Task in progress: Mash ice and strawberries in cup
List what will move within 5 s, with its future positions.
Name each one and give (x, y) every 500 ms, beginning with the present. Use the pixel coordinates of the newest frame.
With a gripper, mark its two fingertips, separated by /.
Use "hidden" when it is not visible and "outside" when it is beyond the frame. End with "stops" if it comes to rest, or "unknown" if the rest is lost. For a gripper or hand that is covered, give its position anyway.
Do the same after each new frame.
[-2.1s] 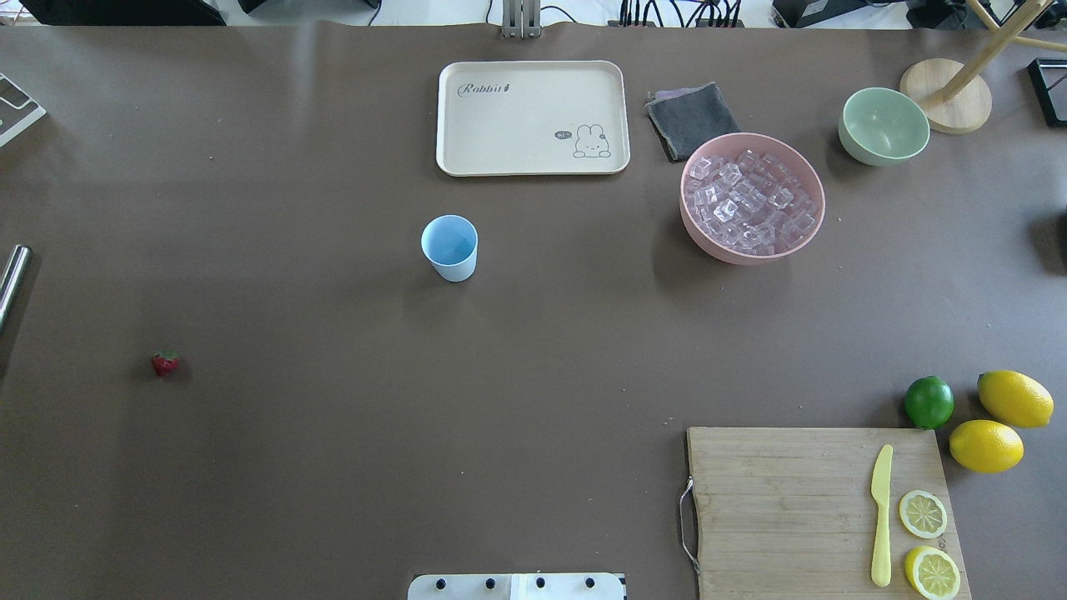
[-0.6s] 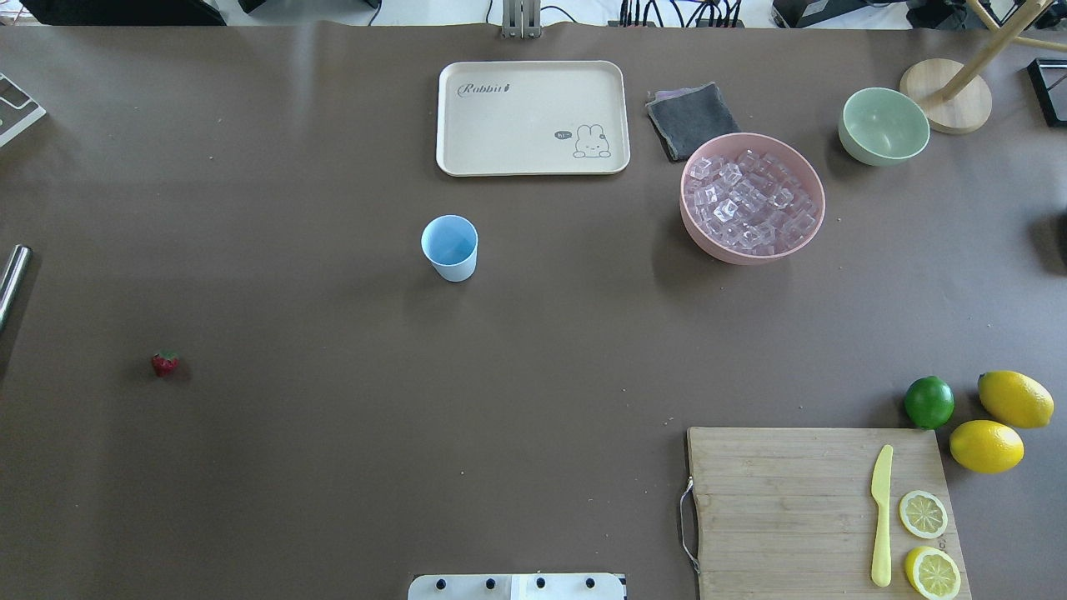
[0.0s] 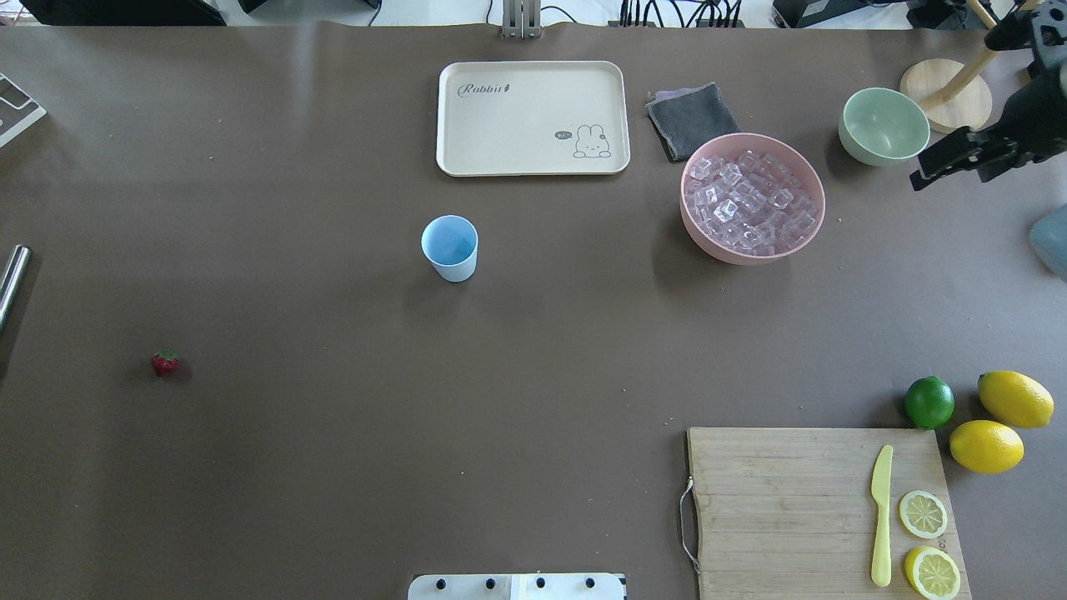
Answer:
clear ice cube: (730, 193) (730, 193) (730, 193) (730, 193) (730, 193) (730, 193) (731, 193) (732, 192) (733, 192) (725, 168) (634, 174)
robot's right gripper: (922, 184)/(986, 176) (791, 184)/(856, 178) (749, 184)/(813, 174) (725, 182)/(779, 171) (717, 194)/(760, 179) (722, 193)/(759, 176) (732, 193)/(755, 182) (732, 196)/(755, 185) (737, 195)/(753, 188) (723, 169)/(739, 164) (629, 169)/(648, 168)

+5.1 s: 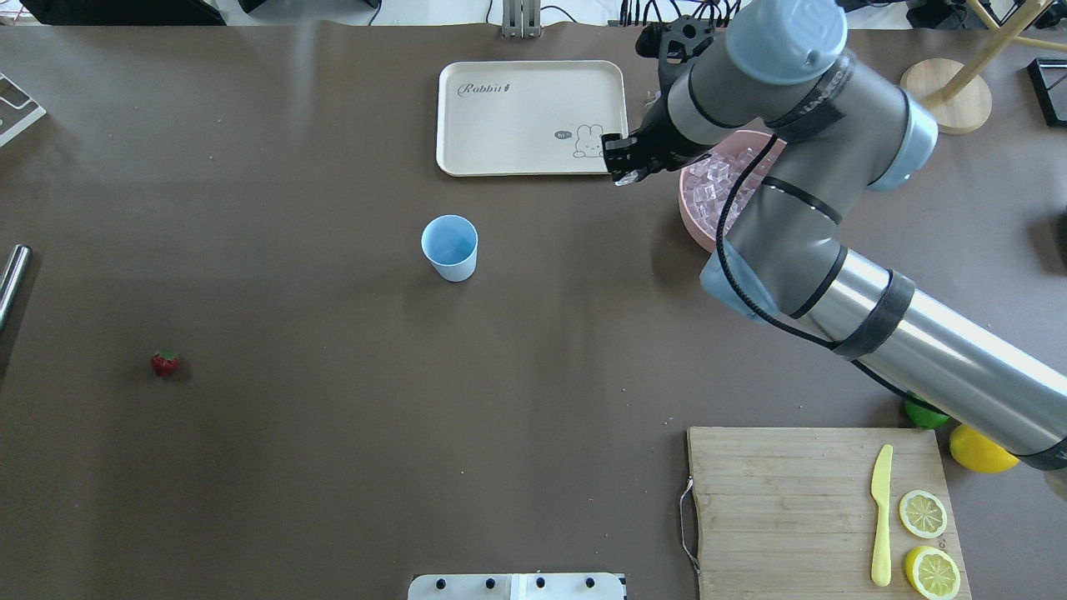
robot's right gripper: (614, 173)/(633, 173) (480, 213)/(500, 215) (441, 229)/(461, 231) (437, 219)/(457, 221) (426, 224)/(463, 228) (431, 217)/(498, 223) (564, 185)/(626, 182) (697, 168)/(752, 156) (705, 190)/(755, 177) (708, 209)/(750, 197) (719, 215)/(754, 205)

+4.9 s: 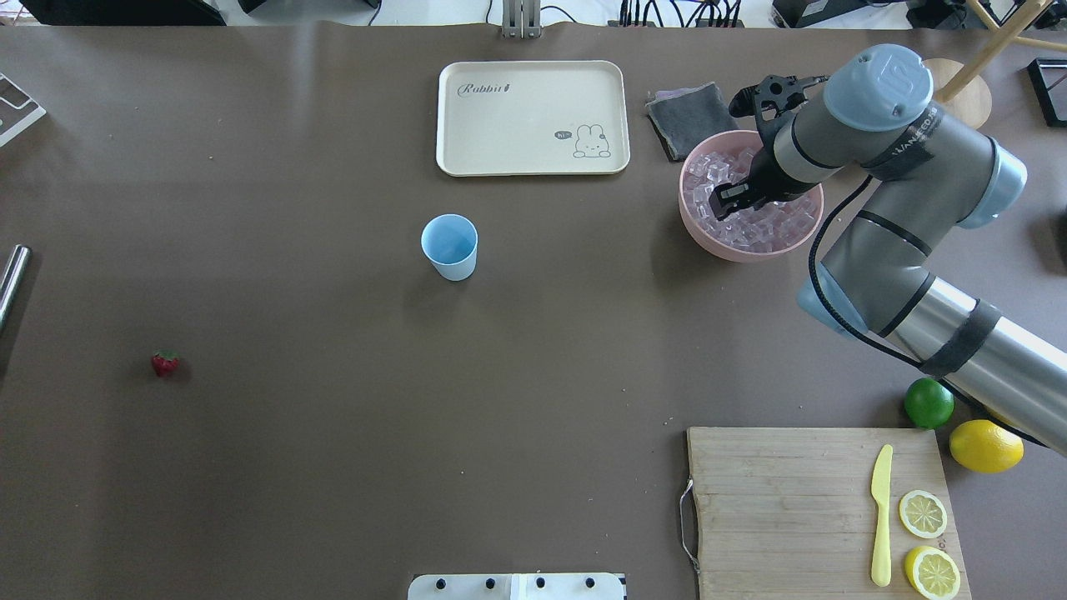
clear ice cube: (724, 210) (720, 212) (716, 212) (696, 193) (672, 170) hidden hidden hidden hidden (450, 252) (450, 252)
robot's right gripper: (719, 214)/(754, 204) (716, 217)/(745, 209) (717, 218)/(739, 212) (716, 199)/(732, 194) (625, 180)/(644, 180) (477, 221)/(497, 223) (423, 229)/(443, 232) (429, 231)/(450, 233) (434, 224)/(473, 227) (560, 191)/(609, 186) (699, 143)/(741, 132)

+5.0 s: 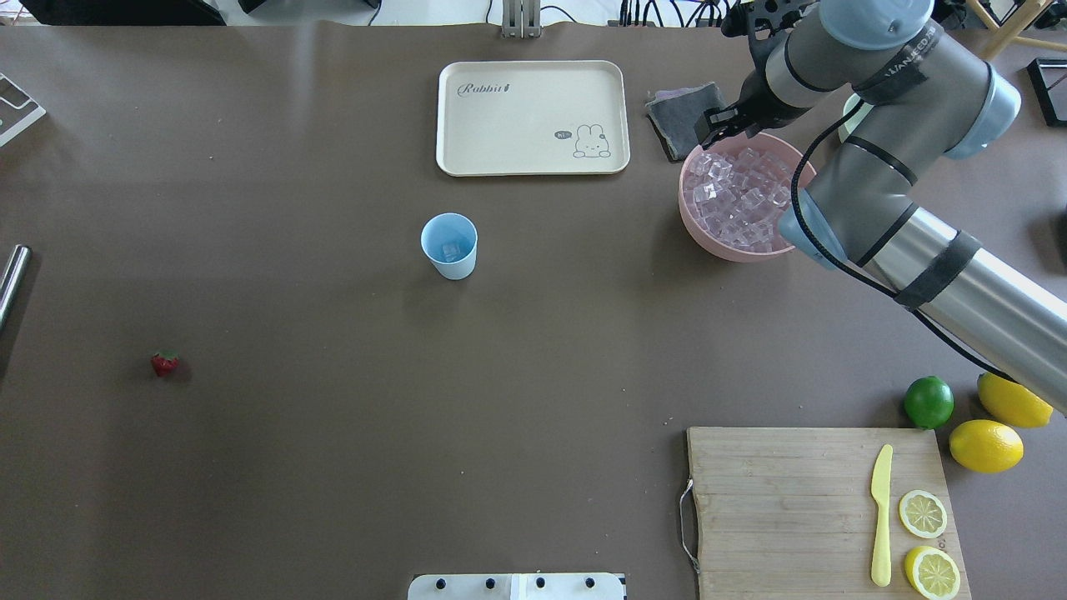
clear ice cube: (720, 173) (720, 173) (720, 173) (720, 173) (723, 172) (717, 153) hidden hidden hidden hidden (450, 250)
robot's right gripper: (705, 143)/(746, 132) (718, 149)/(755, 139) (716, 163)/(751, 153) (716, 175)/(745, 166) (721, 176)/(736, 172) (713, 156)/(728, 153) (597, 159)/(615, 160) (450, 203)/(470, 205) (427, 223)/(446, 226) (426, 225)/(457, 229) (475, 227)/(538, 232)

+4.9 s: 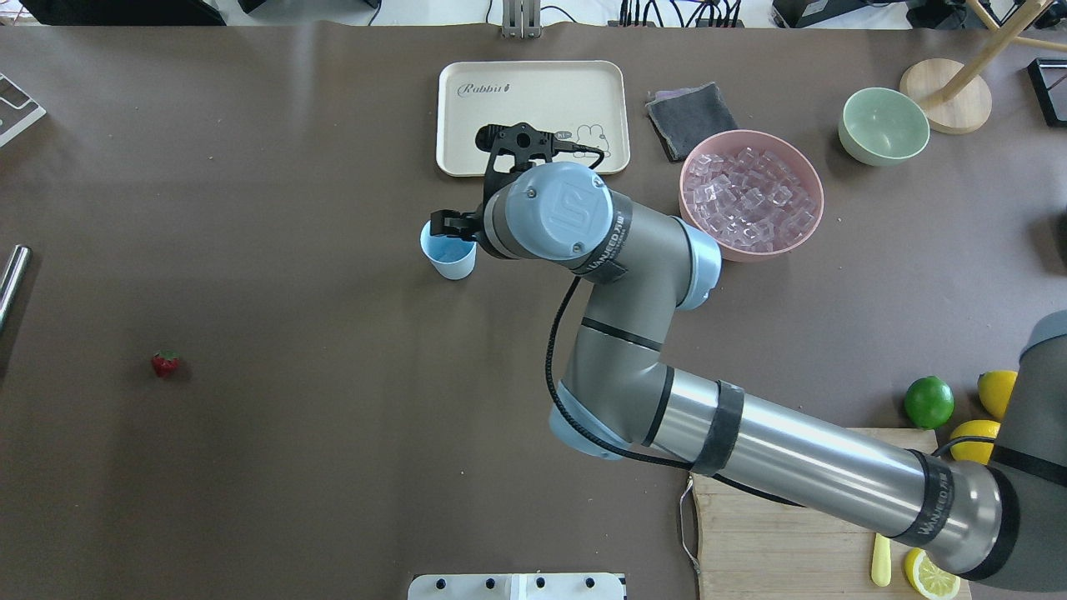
red strawberry: (163, 363) (163, 363) (163, 363) (163, 363) (163, 363) (163, 363) (163, 363) (163, 363) (174, 354) (188, 341) (222, 316)
robot's left gripper: outside outside outside outside/(47, 258) (9, 261)/(70, 251) (68, 292)/(129, 278) (130, 332)/(191, 327) (140, 346)/(196, 348) (159, 349)/(179, 351) (165, 348)/(184, 350) (216, 299)/(234, 299)
robot's right gripper: (453, 225)/(514, 230) (612, 220)/(674, 219) (799, 208)/(858, 199) (1039, 219)/outside outside outside outside outside outside stops

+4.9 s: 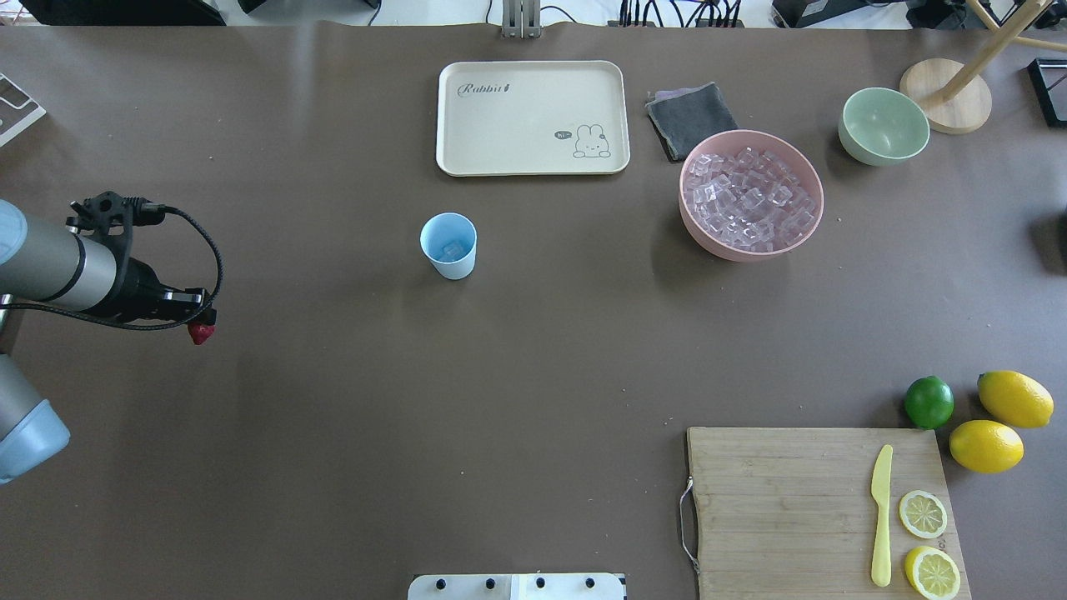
red strawberry: (200, 330) (320, 250) (381, 241) (427, 237) (439, 226) (457, 245) stops
robot's left gripper: (197, 316)/(215, 316) (315, 233)/(335, 231) (372, 229)/(392, 225) (426, 225)/(445, 221) (428, 214)/(447, 209) (404, 219)/(462, 205) (288, 231)/(350, 218) (82, 243)/(149, 245) outside/(15, 266) outside/(8, 273) outside/(21, 269)

